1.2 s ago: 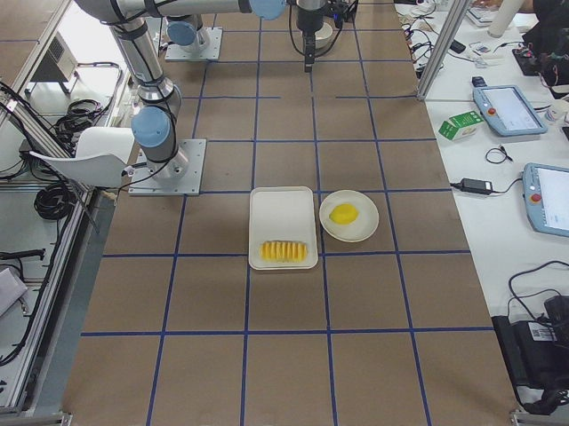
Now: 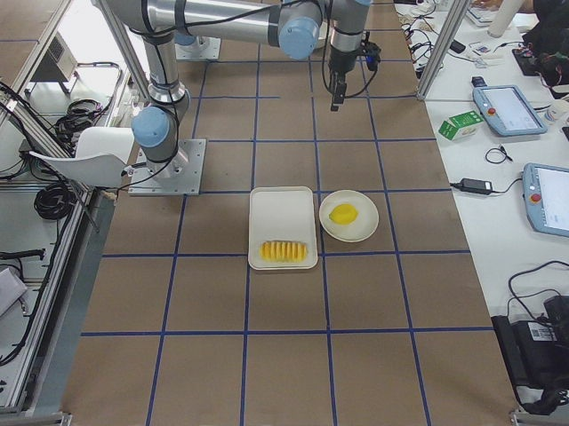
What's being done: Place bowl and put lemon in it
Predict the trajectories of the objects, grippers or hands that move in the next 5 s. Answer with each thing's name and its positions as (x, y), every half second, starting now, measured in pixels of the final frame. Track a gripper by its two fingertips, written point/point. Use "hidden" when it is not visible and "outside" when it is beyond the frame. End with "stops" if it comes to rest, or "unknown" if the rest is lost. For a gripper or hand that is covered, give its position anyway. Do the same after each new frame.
white bowl: (316, 35) (316, 35) (316, 35) (316, 35) (316, 35) (317, 34) (319, 38) (318, 59) (317, 76) (317, 81) (317, 87)
yellow lemon: (343, 214) (343, 214) (343, 213) (344, 211) (344, 210) (340, 182) (336, 151) (331, 121) (326, 96) (324, 86) (321, 75)
right gripper: (334, 111)/(336, 104) (355, 181)/(359, 173) (356, 197)/(358, 187) (355, 206)/(355, 196) (354, 216)/(353, 204) (350, 191)/(349, 179) (346, 159)/(345, 148) (340, 129)/(339, 119) (334, 103)/(334, 94) (331, 92)/(331, 84) (327, 82)/(327, 74)
left gripper: outside outside outside outside (317, 32)/(317, 28) (317, 30)/(317, 26) (318, 32)/(318, 29) (317, 52)/(317, 49) (317, 67)/(317, 64) outside outside

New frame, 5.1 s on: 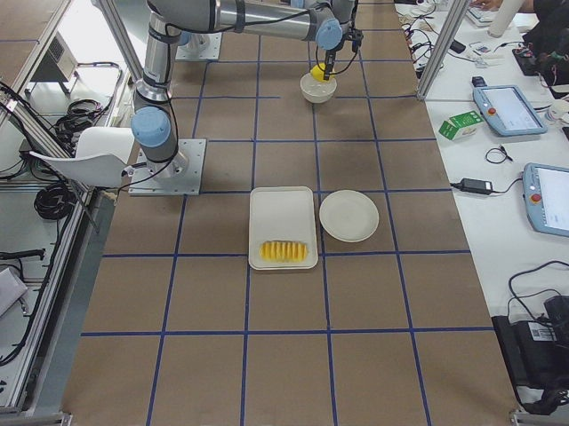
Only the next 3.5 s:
yellow lemon: (320, 73) (316, 80) (313, 87) stops
right gripper: (326, 79)/(326, 72) (322, 86)/(322, 79) (318, 93)/(318, 86) (317, 85)/(317, 79) (316, 78)/(316, 71) (312, 73)/(312, 67) (308, 72)/(308, 67) (308, 72)/(308, 67)

